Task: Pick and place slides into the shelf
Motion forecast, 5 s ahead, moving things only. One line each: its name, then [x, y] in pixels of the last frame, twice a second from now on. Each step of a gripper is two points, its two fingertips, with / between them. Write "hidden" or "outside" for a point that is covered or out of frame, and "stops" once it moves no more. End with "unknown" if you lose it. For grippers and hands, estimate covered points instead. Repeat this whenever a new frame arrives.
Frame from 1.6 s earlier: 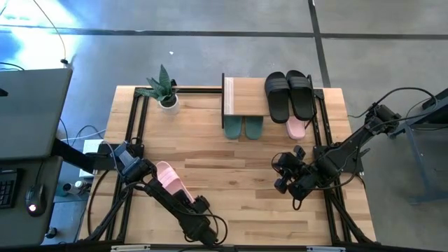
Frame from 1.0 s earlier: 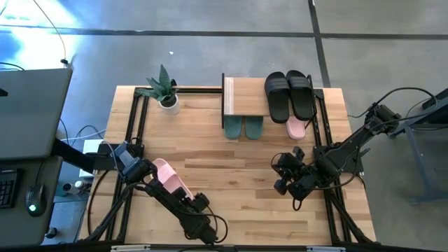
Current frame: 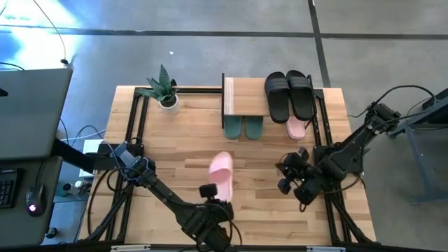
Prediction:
pink slide: [221, 178] [251, 169] [270, 159] [274, 147] [275, 138] [274, 134] [274, 130] [273, 129] [272, 132] stops
robot's left gripper: [221, 203]/[222, 204] [251, 199]/[251, 200] [264, 180]/[264, 180] [272, 162]/[272, 162] [270, 147]/[270, 148] [271, 140]/[271, 140] [270, 141]/[270, 141] [270, 144]/[270, 144] [271, 152]/[271, 152] stops
robot's right gripper: [276, 166]/[276, 166] [295, 162]/[295, 162] [302, 160]/[302, 160] [302, 160]/[302, 160] [302, 161]/[302, 161] [304, 161]/[304, 161] [303, 162]/[303, 162] [303, 163]/[303, 163] [303, 163]/[303, 163] [302, 166]/[302, 166] [301, 168]/[301, 168]

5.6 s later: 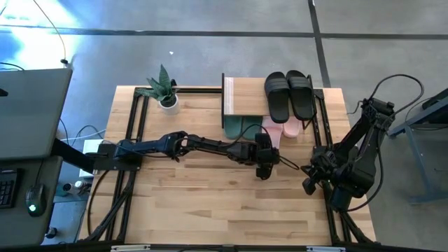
robot's left gripper: [271, 149]/[271, 158] [271, 163]/[271, 173] [251, 171]/[248, 176] [234, 178]/[233, 178] [226, 174]/[226, 175] [213, 171]/[212, 172] [201, 168]/[201, 169] stops
robot's right gripper: [301, 168]/[301, 168] [301, 167]/[301, 167] [300, 168]/[300, 168] [294, 174]/[294, 174] [284, 173]/[286, 167] [276, 160]/[278, 153] [269, 165]/[270, 158] [268, 165]/[268, 158] [268, 161]/[270, 155] [269, 163]/[271, 156] [273, 163]/[275, 157]

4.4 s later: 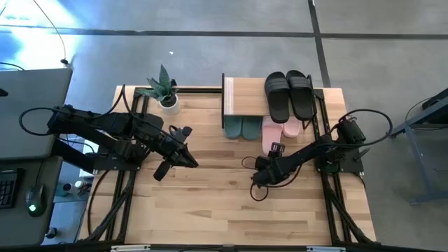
pink slide: [272, 134] [273, 134] [273, 133] [273, 128] [275, 122] [275, 118] stops
robot's right gripper: [269, 163]/[271, 156] [273, 162]/[275, 156] [273, 162]/[275, 156] [272, 154]/[273, 150] [274, 147]/[276, 144] [275, 141]/[277, 138] [275, 139]/[278, 136] [275, 141]/[277, 138] [274, 142]/[277, 138] [273, 143]/[278, 137] [273, 146]/[278, 140]

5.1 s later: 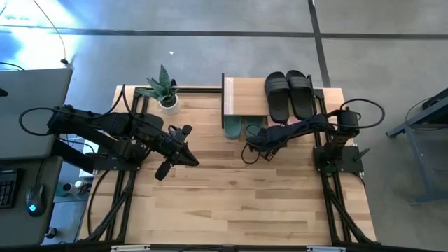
robot's left gripper: [199, 165]/[198, 166] [199, 165]/[198, 166] [199, 165]/[198, 166] [199, 165]/[198, 166] [199, 165]/[199, 166] [200, 163]/[199, 164] [200, 163]/[199, 164] [200, 164]/[199, 164] [200, 163]/[199, 164] [202, 158]/[202, 159] [210, 171]/[210, 172]
robot's right gripper: [273, 147]/[277, 140] [269, 156]/[273, 149] [252, 154]/[255, 149] [254, 146]/[254, 146] [254, 141]/[254, 141] [255, 139]/[255, 139] [253, 143]/[253, 143] [247, 155]/[247, 155] [248, 152]/[248, 152] [287, 142]/[287, 142] [289, 177]/[289, 177]

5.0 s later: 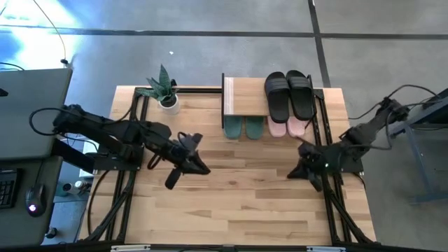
robot's left gripper: [210, 171]/[210, 172] [217, 159]/[216, 160] [179, 118]/[178, 119] [156, 109]/[155, 110] [137, 105]/[136, 105] [124, 107]/[124, 108] [128, 111]/[127, 112] [150, 119]/[149, 120] [161, 125]/[160, 126] [167, 129]/[167, 129] [174, 134]/[174, 135]
robot's right gripper: [289, 177]/[289, 177] [275, 164]/[275, 164] [297, 127]/[297, 127] [327, 112]/[327, 112] [326, 118]/[326, 118] [328, 117]/[328, 117] [328, 116]/[328, 116] [316, 126]/[316, 126] [307, 131]/[307, 131] [305, 132]/[305, 132] [292, 139]/[292, 139]

